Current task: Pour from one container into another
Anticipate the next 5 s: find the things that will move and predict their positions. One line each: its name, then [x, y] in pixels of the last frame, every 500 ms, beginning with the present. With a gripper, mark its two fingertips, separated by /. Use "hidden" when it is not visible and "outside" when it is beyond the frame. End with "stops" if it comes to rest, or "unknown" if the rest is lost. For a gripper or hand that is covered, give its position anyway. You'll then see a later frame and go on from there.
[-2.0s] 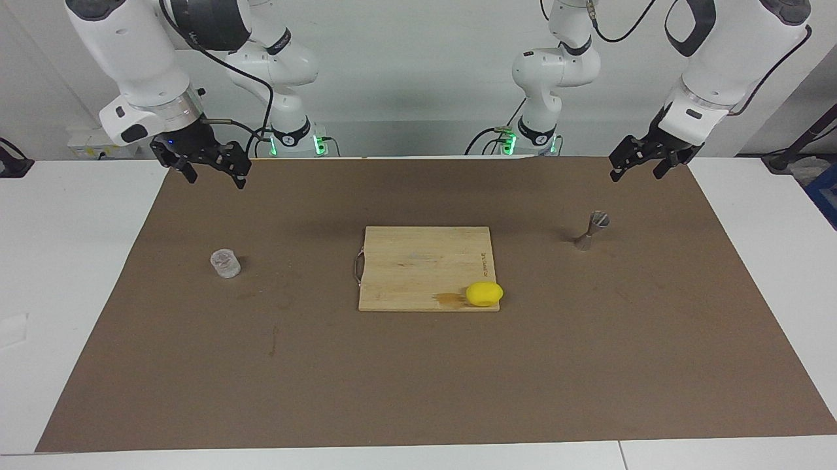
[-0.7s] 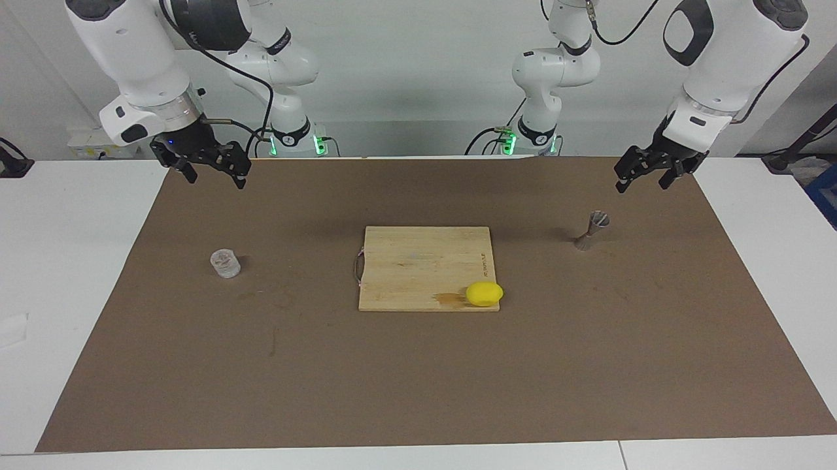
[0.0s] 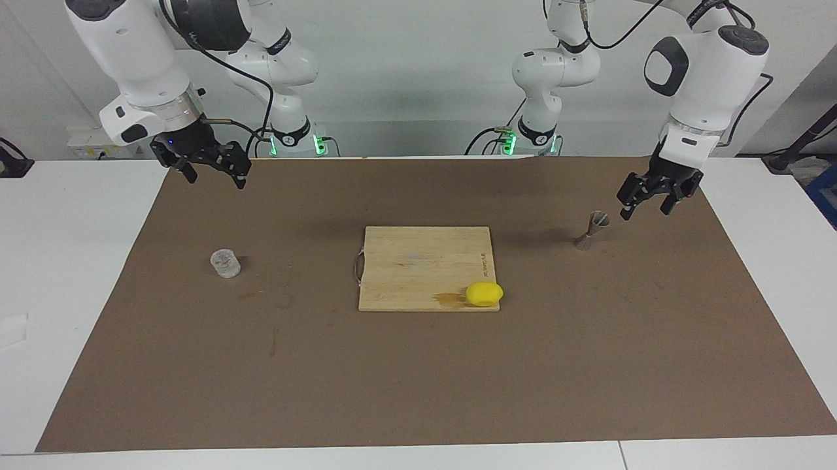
robot's left gripper: [627, 216]/[664, 211] [625, 219]/[661, 214] [595, 209]/[632, 206] [596, 202]/[628, 200] [590, 196]/[619, 214] [607, 201]/[629, 232] [627, 211]/[643, 244] [623, 206]/[636, 236] [605, 207]/[616, 237] [597, 202]/[609, 232] [593, 202]/[603, 232]

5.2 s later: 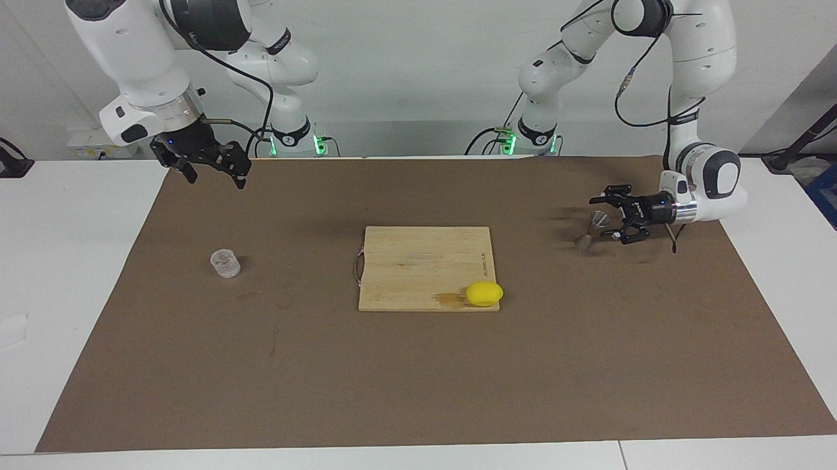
metal jigger: [591, 231] [591, 231] [589, 234] [549, 237] [500, 240] [453, 243] [412, 245] [406, 251] stops
robot's left gripper: [591, 203]/[602, 233] [590, 212]/[597, 230] [588, 214]/[594, 231] [552, 217]/[556, 234] [504, 219]/[506, 238] [448, 224]/[452, 243] [396, 226]/[402, 245] [397, 235]/[404, 252] [398, 236]/[407, 256] [406, 232]/[420, 263] [447, 224]/[460, 254]
robot's right gripper: [196, 180]/[241, 185] [196, 180]/[241, 185] [196, 180]/[241, 185] [196, 180]/[241, 185] [196, 180]/[241, 185] [196, 180]/[241, 185] [195, 180]/[240, 185] [188, 188]/[228, 200] [203, 209]/[223, 233] [197, 238]/[194, 269] [197, 250]/[184, 282]

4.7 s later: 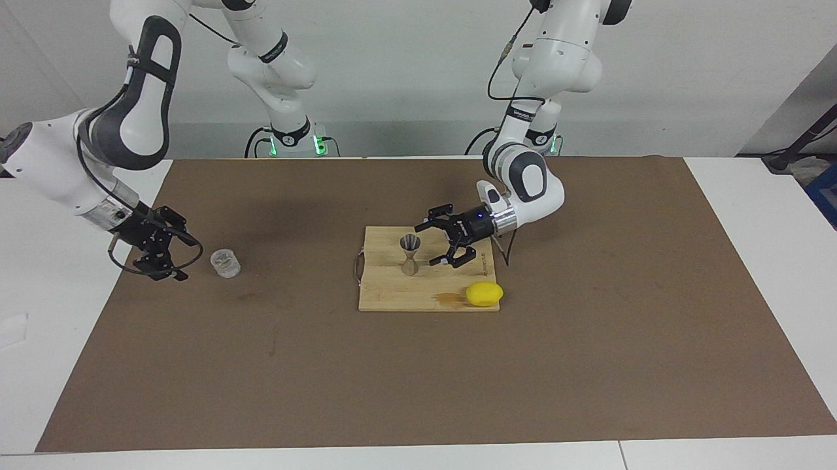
small clear plastic cup: [225, 264] [225, 264] [225, 264] [225, 264] [225, 264] [224, 261] [251, 256] [286, 258] [334, 257] [368, 249] [376, 245]
robot's left gripper: [416, 233]/[430, 264] [463, 218]/[475, 247] [526, 195]/[529, 221] [591, 175]/[598, 206] [618, 160]/[640, 193] [636, 139]/[669, 166] [646, 152]/[684, 162] [664, 154]/[705, 159] [674, 158]/[713, 156] [668, 169]/[709, 162] [664, 178]/[705, 171]
robot's right gripper: [194, 246]/[186, 278] [204, 253]/[190, 283] [219, 255]/[206, 283] [233, 256]/[222, 282] [238, 258]/[230, 277] [238, 257]/[231, 273] [267, 250]/[261, 267] [305, 252]/[300, 270] [348, 255]/[342, 272] [376, 248]/[371, 265] [384, 244]/[380, 261]

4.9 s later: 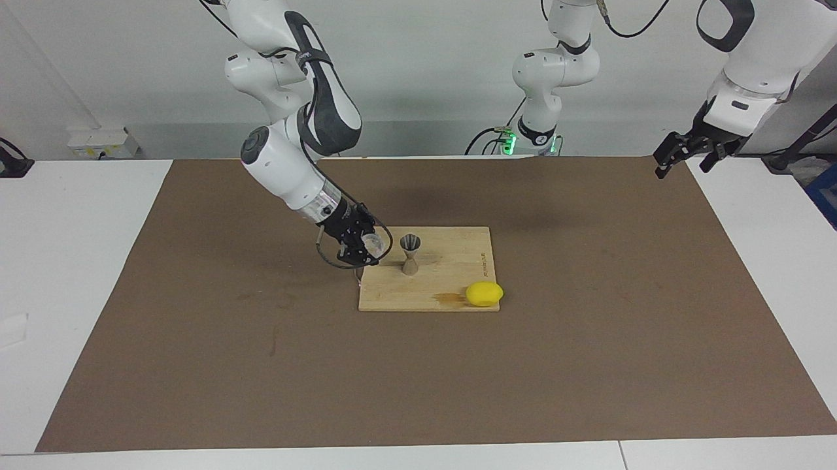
small clear plastic cup: [374, 245] [384, 242] [391, 242] [394, 242] [394, 242] stops
robot's left gripper: [662, 177]/[703, 171] [667, 180]/[707, 173] [665, 181]/[705, 173] [664, 180]/[703, 172] [662, 182]/[700, 172] [650, 183]/[687, 175] [642, 183]/[680, 176] [630, 183]/[669, 178] stops
robot's right gripper: [382, 245]/[378, 262] [389, 242]/[385, 259] stops

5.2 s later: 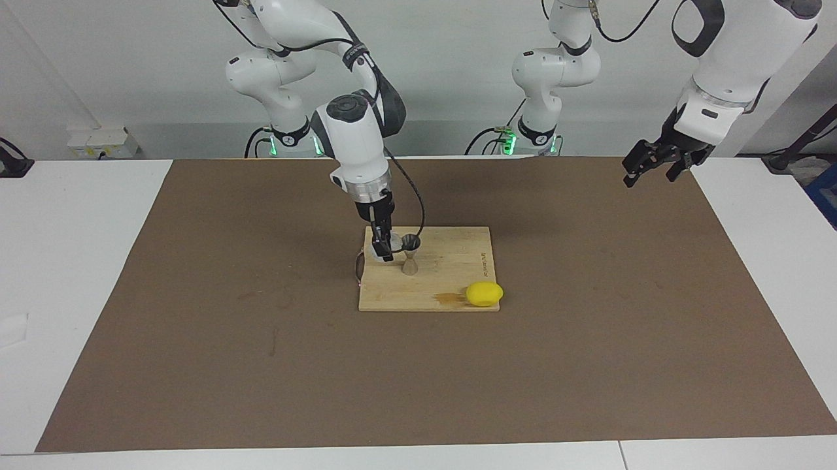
small clear plastic cup: [387, 247] [378, 249] [363, 253] [328, 258] [282, 259] [258, 262] [238, 264] stops
robot's right gripper: [389, 245]/[389, 260] [388, 247]/[385, 263] [370, 254]/[364, 271] [334, 258]/[330, 276] [277, 255]/[273, 272] [253, 257]/[249, 274] [248, 261]/[243, 277] [248, 260]/[242, 277] [250, 259]/[245, 275] [235, 249]/[222, 278] [218, 240]/[209, 268]

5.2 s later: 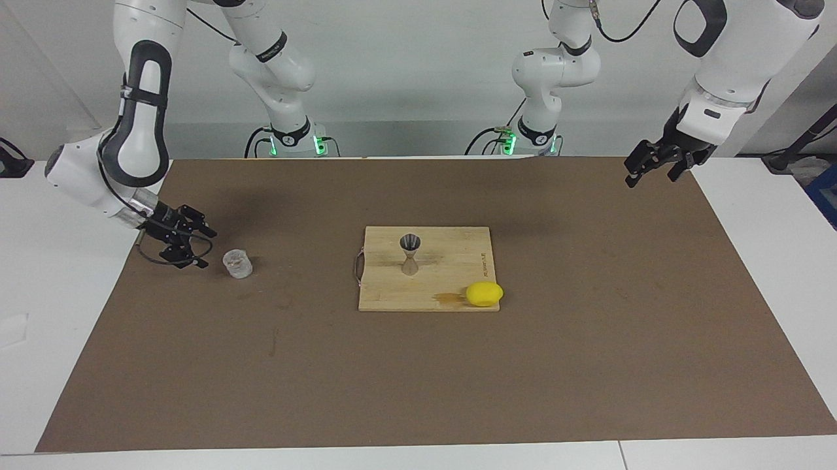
robot's right gripper: [214, 238]/[207, 266] [209, 240]/[204, 267] [218, 243]/[218, 269] [231, 234]/[244, 257] [251, 224]/[274, 241] [250, 219]/[288, 229] [201, 203]/[244, 210] [186, 187]/[230, 195] [193, 190]/[238, 197] [201, 194]/[246, 200] [202, 193]/[246, 199]

